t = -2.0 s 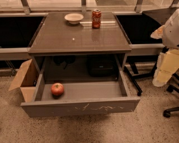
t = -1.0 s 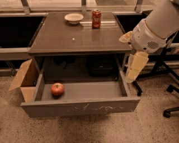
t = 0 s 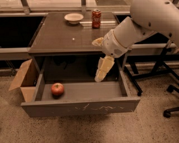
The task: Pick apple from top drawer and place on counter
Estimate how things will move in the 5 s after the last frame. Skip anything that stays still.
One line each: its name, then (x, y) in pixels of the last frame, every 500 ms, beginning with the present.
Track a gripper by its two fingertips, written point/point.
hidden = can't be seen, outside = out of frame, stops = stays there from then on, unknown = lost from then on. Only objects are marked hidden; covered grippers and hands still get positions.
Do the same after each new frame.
robot gripper: (97, 80)/(93, 43) (78, 80)/(77, 45) (70, 81)/(69, 47) (66, 88)/(68, 59) (62, 91)/(66, 65) (61, 92)/(65, 66) (60, 94)/(65, 69) (60, 95)/(63, 71) (58, 97)/(61, 73) (57, 96)/(60, 75) (55, 93)/(57, 80)

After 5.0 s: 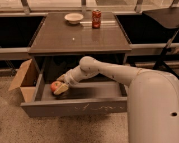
red apple: (57, 87) (58, 84) (61, 79) (65, 73) (68, 68) (74, 56) (83, 42) (84, 39) (87, 33) (93, 30) (96, 29)
robot gripper: (55, 93)/(57, 80) (56, 90)/(59, 77) (59, 86)/(62, 72) (63, 81)/(65, 66) (67, 76)/(68, 60) (72, 65)/(74, 47) (80, 51)/(83, 33) (81, 48)/(85, 30) (83, 42)/(88, 25) (88, 36)/(94, 23) (91, 34)/(97, 24)

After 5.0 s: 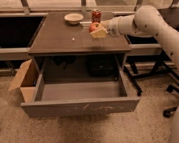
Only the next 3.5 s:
red apple: (96, 29) (95, 29) (93, 30) (91, 31) (90, 31) (90, 32) (89, 34) (89, 34)
robot gripper: (91, 34)/(97, 24) (90, 34)/(97, 24) (89, 35)/(94, 26) (87, 35)/(92, 27) (86, 35)/(91, 27) (85, 36)/(92, 27) (83, 39)/(94, 27) (86, 40)/(97, 27)

